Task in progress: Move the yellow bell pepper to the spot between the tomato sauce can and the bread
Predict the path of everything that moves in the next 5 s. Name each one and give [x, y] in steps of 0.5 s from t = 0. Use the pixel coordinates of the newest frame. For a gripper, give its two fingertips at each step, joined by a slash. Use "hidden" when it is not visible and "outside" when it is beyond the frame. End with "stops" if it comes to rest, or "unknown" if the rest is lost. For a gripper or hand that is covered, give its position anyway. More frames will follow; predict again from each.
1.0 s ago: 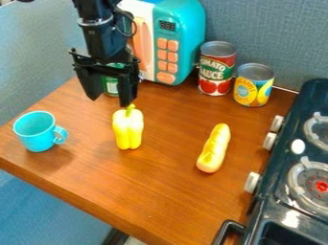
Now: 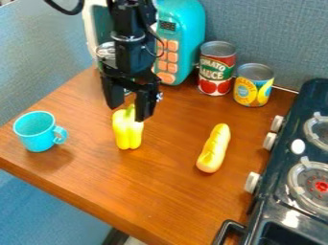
yellow bell pepper: [128, 128] [128, 128] [129, 129] [129, 130] [155, 111] [186, 95] [209, 103] [207, 105] [207, 107] stops
black robot gripper: [114, 108]/[140, 121] [113, 107]/[140, 121] [120, 112]/[133, 118] [124, 113]/[130, 116] [149, 96]/[156, 98] [180, 80]/[186, 82] [205, 88]/[211, 91] [202, 91]/[209, 94] [194, 94]/[214, 103] [172, 77]/[199, 89] [79, 98]/[106, 108]

